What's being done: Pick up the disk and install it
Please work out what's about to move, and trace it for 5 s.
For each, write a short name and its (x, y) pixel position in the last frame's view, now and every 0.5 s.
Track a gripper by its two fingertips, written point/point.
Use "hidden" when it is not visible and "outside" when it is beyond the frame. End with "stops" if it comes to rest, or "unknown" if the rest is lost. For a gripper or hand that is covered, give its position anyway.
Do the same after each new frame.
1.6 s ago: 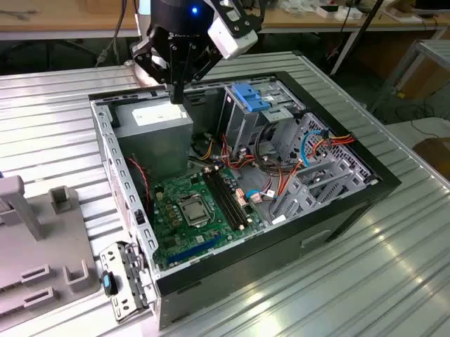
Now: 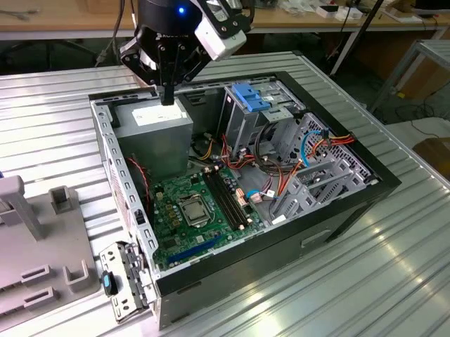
gripper: (170, 103)/(170, 104) (166, 104)/(166, 104) (161, 105)/(160, 105) (154, 106)/(154, 106) (149, 107)/(148, 107) (142, 108)/(141, 108) (135, 109)/(135, 109) (130, 110)/(129, 110) (124, 111)/(124, 111) (120, 112)/(120, 112) (116, 112)/(116, 113)

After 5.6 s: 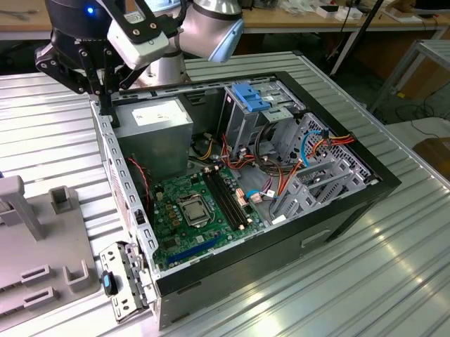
gripper: (110, 114)/(109, 114) (105, 114)/(104, 115) (99, 116)/(98, 116) (94, 116)/(93, 116) (88, 117)/(88, 117) (82, 118)/(81, 118) (76, 119)/(75, 119) (69, 120)/(69, 121) (62, 122)/(61, 122) (54, 123)/(54, 123) (45, 124)/(45, 124)

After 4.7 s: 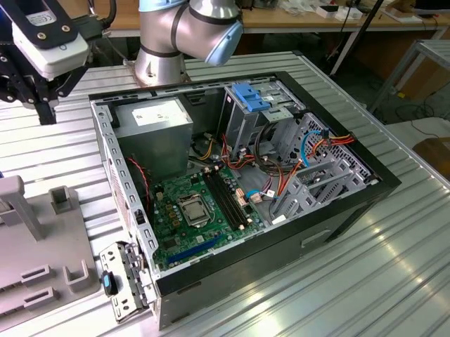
gripper: (51, 124)/(51, 124) (43, 123)/(42, 123) (36, 123)/(35, 123) (27, 123)/(26, 123) (18, 123)/(17, 123) (9, 123)/(8, 123) outside outside outside outside outside

